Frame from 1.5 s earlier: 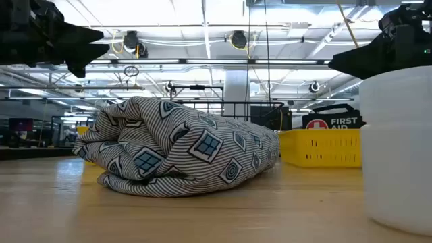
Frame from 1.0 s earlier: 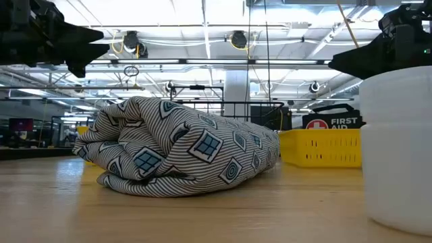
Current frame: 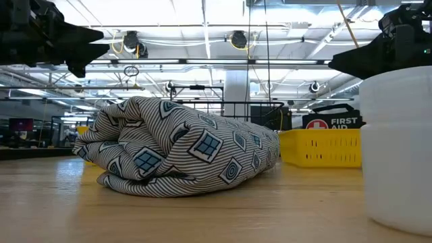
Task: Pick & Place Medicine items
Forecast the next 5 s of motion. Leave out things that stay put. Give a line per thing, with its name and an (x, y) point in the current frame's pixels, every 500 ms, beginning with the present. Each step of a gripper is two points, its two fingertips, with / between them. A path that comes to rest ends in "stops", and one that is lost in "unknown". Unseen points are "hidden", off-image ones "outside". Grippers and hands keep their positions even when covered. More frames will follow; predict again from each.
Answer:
robot's right gripper: (335, 65)/(333, 68) (335, 65)/(333, 68) (335, 65)/(333, 68) (335, 65)/(333, 68) (335, 65)/(333, 68) (335, 65)/(333, 68) (335, 65)/(333, 68) (336, 33)/(333, 50) outside outside outside

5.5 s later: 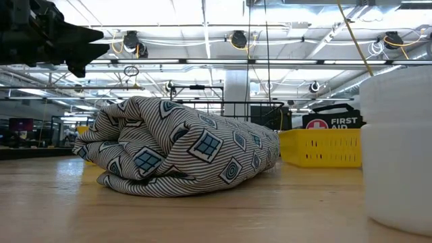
small white medicine bottle: hidden hidden hidden hidden hidden hidden hidden (294, 105) (293, 122) (293, 138) hidden
robot's right gripper: outside outside outside outside outside outside (305, 49)/(303, 51) (296, 84)/(295, 85) (296, 110)/(295, 110) (298, 123)/(298, 123) (293, 130)/(294, 130)

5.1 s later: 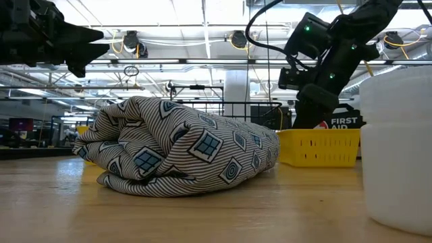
robot's right gripper: (293, 130)/(294, 130) (291, 118)/(291, 118) (290, 109)/(289, 110) (299, 66)/(292, 73) (377, 67)/(339, 77) (401, 97)/(350, 103) (405, 96)/(360, 103) (405, 108)/(362, 112) (396, 109)/(366, 111) (394, 106)/(367, 108) (385, 66)/(360, 73)

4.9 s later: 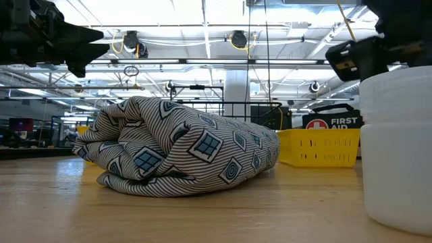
tall white medicine bottle: hidden (379, 63) (335, 68) (319, 97) (311, 110) (311, 122) (310, 129) (310, 134) (313, 139) (315, 143) (317, 145)
robot's right gripper: (387, 76)/(361, 82) (380, 29)/(355, 40) (339, 45)/(327, 50) (317, 78)/(313, 81) (310, 91)/(310, 92) (309, 102)/(310, 103) (308, 109)/(309, 110) (307, 112)/(308, 113) (314, 124)/(315, 124) stops

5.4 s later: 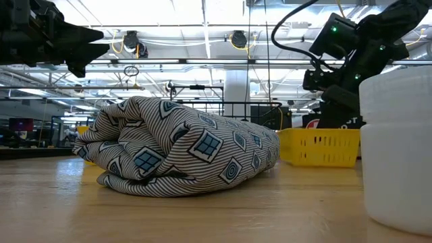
wide white medicine jar: (409, 150) (409, 150) (409, 150) (409, 150) (409, 150) (409, 150) (409, 150) (409, 150) (409, 150) (405, 150) (396, 150)
robot's right gripper: (314, 127)/(315, 127) (311, 116)/(312, 117) (305, 88)/(304, 94) (308, 42)/(299, 56) outside outside outside/(331, 42) outside/(339, 73) outside/(356, 81) outside/(363, 85) (392, 77)/(349, 88)

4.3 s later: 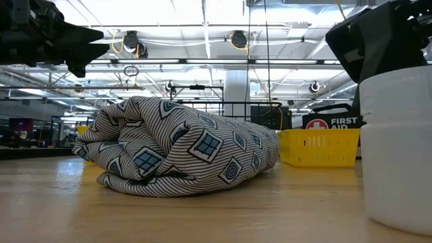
wide white medicine jar: (409, 150) (399, 150) (389, 88) (359, 29) (312, 9) (308, 64) (305, 107) (305, 124) (305, 135) (306, 142) (310, 144)
robot's right gripper: outside/(362, 85) (413, 73)/(356, 87) (382, 44)/(343, 61) outside outside (301, 52)/(298, 54) (308, 93)/(307, 93) (303, 110)/(303, 111) (303, 122)/(303, 123) (300, 125)/(300, 125) (298, 117)/(298, 117)

